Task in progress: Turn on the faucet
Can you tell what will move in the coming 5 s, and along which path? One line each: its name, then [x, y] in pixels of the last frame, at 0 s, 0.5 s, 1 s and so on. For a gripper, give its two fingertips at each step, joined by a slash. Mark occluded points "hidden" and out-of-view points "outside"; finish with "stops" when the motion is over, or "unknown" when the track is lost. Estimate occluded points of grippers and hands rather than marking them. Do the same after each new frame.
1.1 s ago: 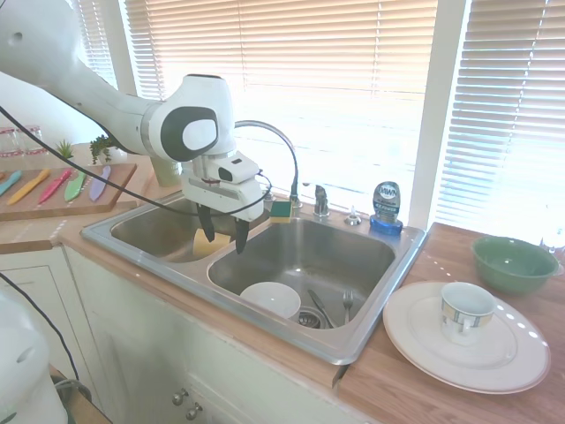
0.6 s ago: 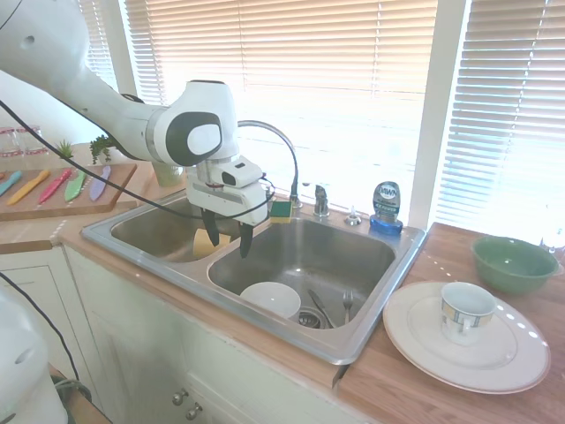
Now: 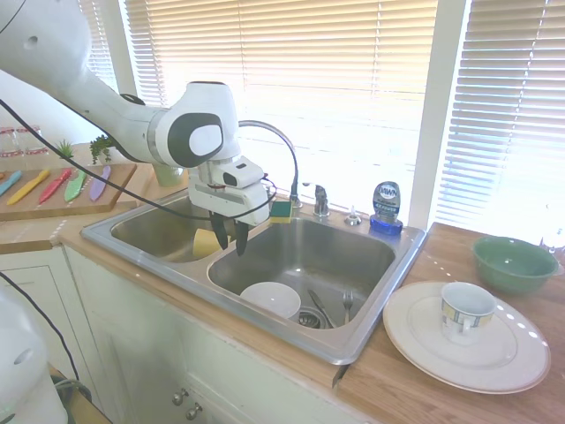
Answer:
chrome faucet lever handle: [320, 191] [320, 191] [320, 191] [320, 191] [320, 190] [320, 188] [320, 188] [320, 188] [321, 186] [323, 182] [324, 180]
gripper: [244, 255]/[225, 247] [253, 242]/[247, 239] [279, 223]/[278, 223] [295, 215]/[295, 215] [307, 199]/[307, 199] [307, 187]/[307, 187] [301, 195]/[301, 195] [294, 204]/[294, 204] [306, 181]/[306, 181] [314, 173]/[314, 173] [317, 171]/[317, 171]

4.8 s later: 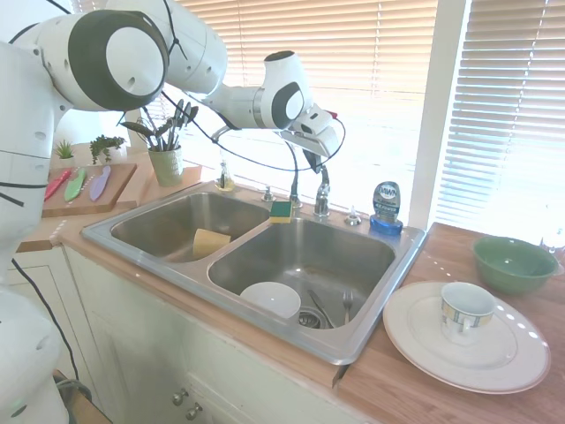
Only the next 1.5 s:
gripper: [317, 169]/[317, 169] [304, 194]/[304, 194] [263, 220]/[263, 220] [234, 238]/[234, 238]

